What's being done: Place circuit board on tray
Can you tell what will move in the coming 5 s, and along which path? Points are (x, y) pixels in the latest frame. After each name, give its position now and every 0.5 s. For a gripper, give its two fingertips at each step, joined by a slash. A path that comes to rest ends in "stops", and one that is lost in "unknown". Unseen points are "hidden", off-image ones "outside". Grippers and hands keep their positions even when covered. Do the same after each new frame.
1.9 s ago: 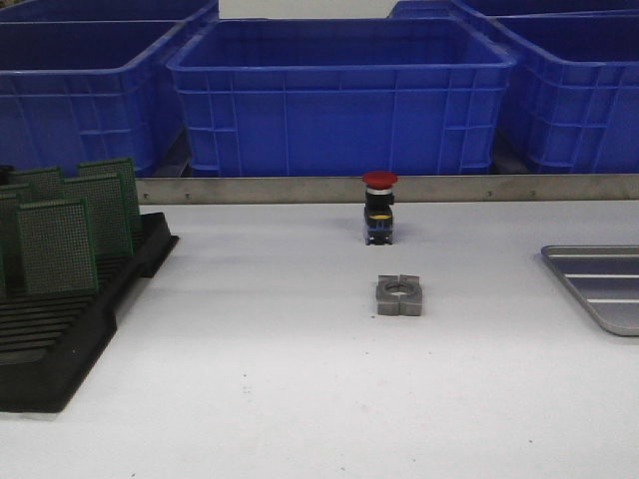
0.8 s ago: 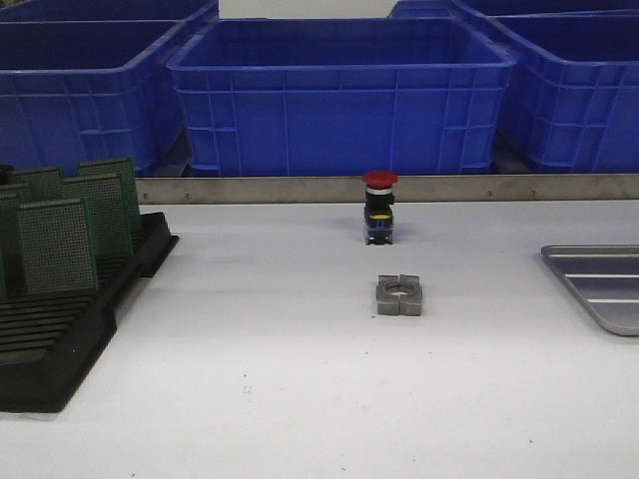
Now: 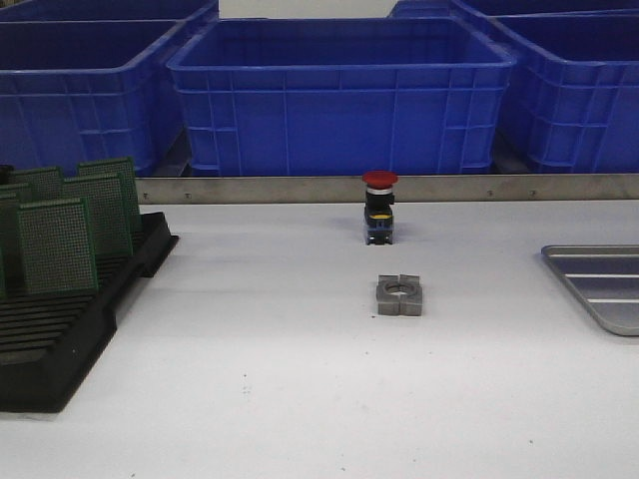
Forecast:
green perforated circuit board: (58, 247) (58, 247) (58, 247) (58, 247) (58, 247) (55, 247) (56, 226) (128, 159) (273, 130) (308, 134) (321, 129)
robot's left gripper: outside outside outside (1, 156)/outside (37, 197)/(8, 232) (54, 233)/(32, 261) (38, 237)/(37, 238) (119, 153)/(118, 153) (286, 135)/(285, 136) (309, 139)/(308, 140) (315, 134)/(315, 135)

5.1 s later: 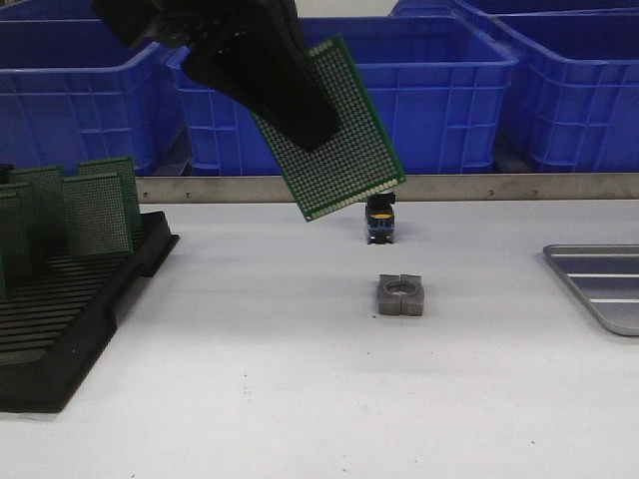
green perforated circuit board: (323, 128) (324, 127) (324, 127) (324, 127) (353, 120) (493, 81) (615, 176) (629, 229) (622, 256) (619, 281) (620, 284)
robot's left gripper: (317, 133)/(316, 134) (318, 132)/(318, 133) (319, 132)/(318, 132) (319, 131)/(318, 132) (330, 120)/(306, 145) stops
robot's right gripper: outside outside (424, 134)/(450, 129) (371, 161)/(382, 158) (376, 161)/(377, 161) (534, 107)/(534, 107) outside outside outside (632, 255)/outside outside

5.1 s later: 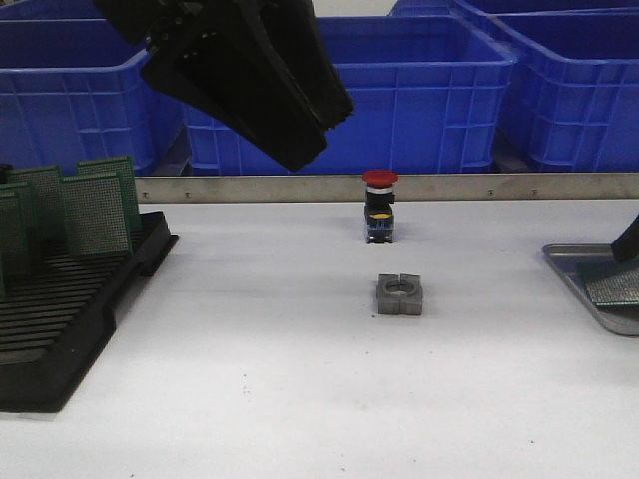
green perforated circuit board: (97, 217) (97, 217) (97, 217) (97, 217) (102, 202) (110, 177) (141, 137) (255, 56) (330, 64) stops
robot's left gripper: (331, 119)/(305, 146) (316, 119)/(288, 148) (119, 99)/(97, 131) (91, 151)/(74, 186) (95, 190)/(78, 225) (80, 213)/(79, 214) (126, 119)/(126, 119) (263, 56)/(263, 56) (316, 61)/(316, 61) stops
robot's right gripper: outside outside outside outside outside outside outside (628, 236)/outside (523, 75)/(538, 94) (445, 54)/(456, 63) (386, 57)/(406, 58)

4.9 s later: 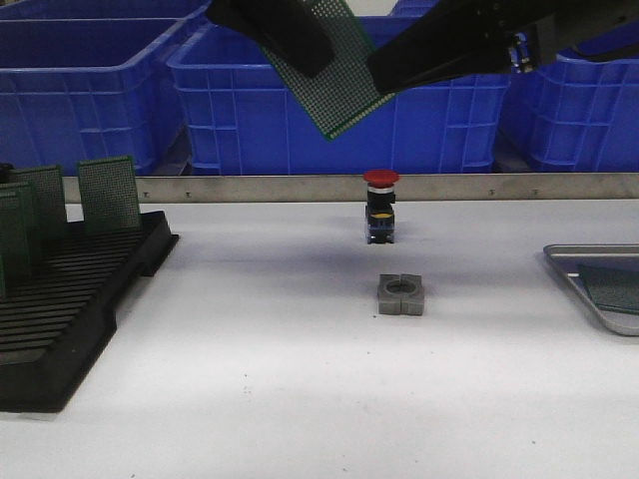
green perforated circuit board: (329, 64) (329, 64) (329, 64) (361, 67) (428, 77) (582, 159) (614, 230) (619, 254) (611, 273) (609, 284) (609, 284)
robot's left gripper: (316, 61)/(316, 61) (316, 61)/(316, 61) (316, 61)/(316, 61) (319, 54)/(314, 69) (320, 53)/(314, 69) (320, 53)/(314, 69) (320, 53)/(314, 69) (320, 53)/(314, 69) (320, 53)/(314, 69) (320, 53)/(314, 69) outside
robot's right gripper: (395, 57)/(413, 59) (375, 76)/(392, 75) (373, 57)/(375, 57) (371, 46)/(371, 46) (464, 68)/(464, 68) outside outside outside outside outside (607, 180)/outside

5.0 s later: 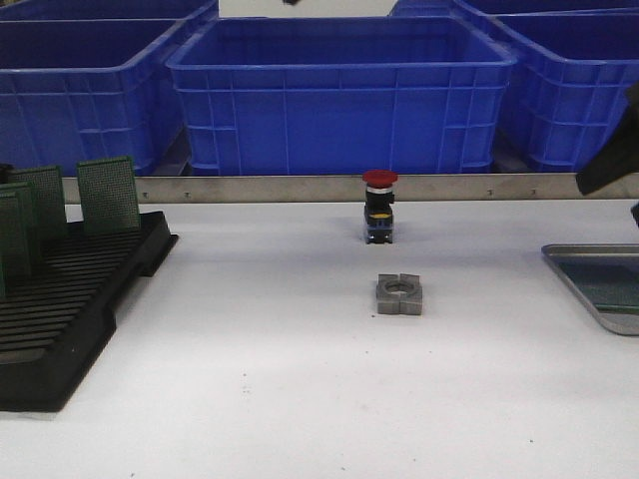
robot's right gripper: (603, 172)/outside (579, 14)/(635, 32) outside outside outside outside stops

